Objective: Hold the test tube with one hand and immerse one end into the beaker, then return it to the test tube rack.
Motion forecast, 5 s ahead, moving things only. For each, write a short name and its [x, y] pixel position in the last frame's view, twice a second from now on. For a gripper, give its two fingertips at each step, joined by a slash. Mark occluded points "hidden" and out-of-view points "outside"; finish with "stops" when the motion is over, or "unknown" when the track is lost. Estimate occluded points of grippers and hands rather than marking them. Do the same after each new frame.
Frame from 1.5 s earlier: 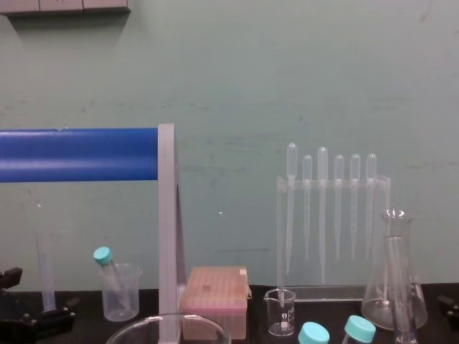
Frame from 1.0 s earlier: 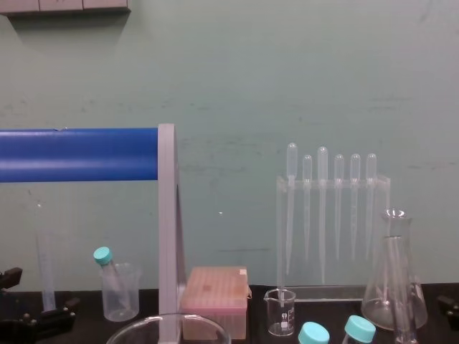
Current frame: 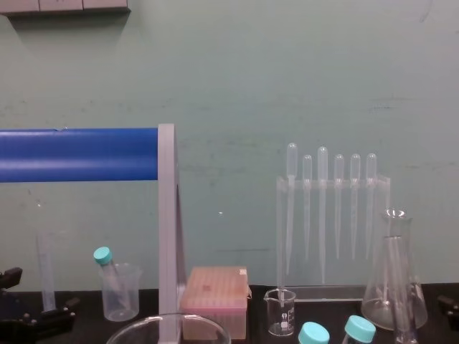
right gripper: [442, 303]/[458, 274] [440, 250]/[458, 220] [437, 197]/[458, 166] [415, 162]/[458, 130] [371, 223]/[408, 194] [360, 254]/[396, 226] [359, 272]/[393, 245] [359, 282]/[393, 255] [359, 281]/[393, 255] [362, 277]/[392, 255] [367, 273]/[389, 257]

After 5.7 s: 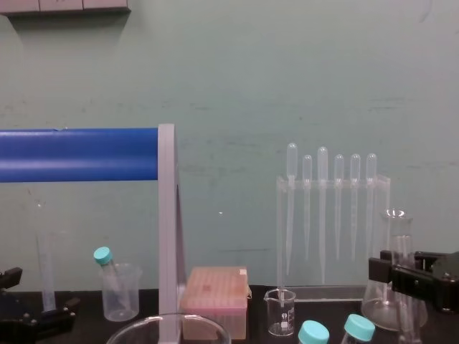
glass test tube: [408, 325] [407, 319] [410, 301] [413, 258] [406, 230] [398, 234] [399, 233] [399, 232] [398, 231] [387, 223] [329, 185]
right gripper: [373, 269]/[384, 261] [373, 262]/[384, 255] [377, 240]/[387, 232] [384, 189]/[396, 183] [382, 160]/[394, 156] [374, 167]/[386, 162] [374, 166]/[387, 161] [374, 166]/[386, 161] [373, 165]/[385, 160] [362, 157]/[374, 152] [308, 115]/[319, 110]

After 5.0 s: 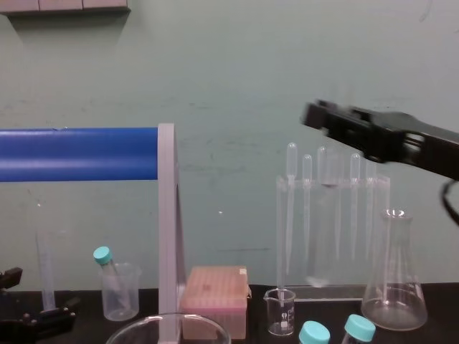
glass test tube: [329, 185] [240, 164] [194, 209] [166, 248] [159, 272] [160, 291] [161, 302] stops
right gripper: [308, 115]/[319, 110] [214, 82]/[224, 77] [161, 127]/[172, 121] [129, 171]/[140, 163] [120, 199]/[131, 190] [121, 221]/[132, 212] [121, 234]/[133, 224] stops

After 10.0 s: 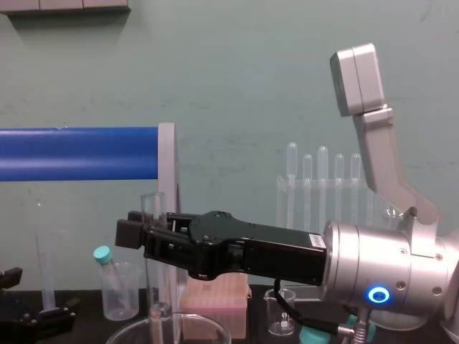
glass test tube: [161, 301] [164, 288] [184, 227] [261, 167] [366, 149] [445, 215] [434, 255] [416, 279] [406, 316] [404, 324] [401, 325]
right gripper: [121, 233]/[133, 223] [126, 219]/[137, 209] [151, 155]/[163, 148] [233, 93]/[244, 87] [342, 70]/[353, 65] [415, 132]/[427, 128] [402, 181]/[415, 176] [383, 209]/[394, 204] [369, 257]/[379, 250] [368, 261]/[380, 252] [373, 221]/[395, 209]

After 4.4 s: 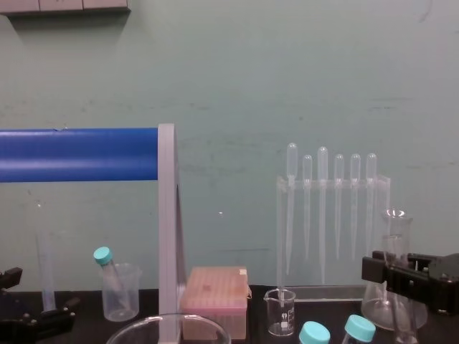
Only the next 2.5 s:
right gripper: [366, 269]/[377, 261] [372, 229]/[392, 218] [377, 189]/[408, 174] [389, 179]/[427, 160] [427, 286]/[458, 262] [423, 292]/[458, 269]

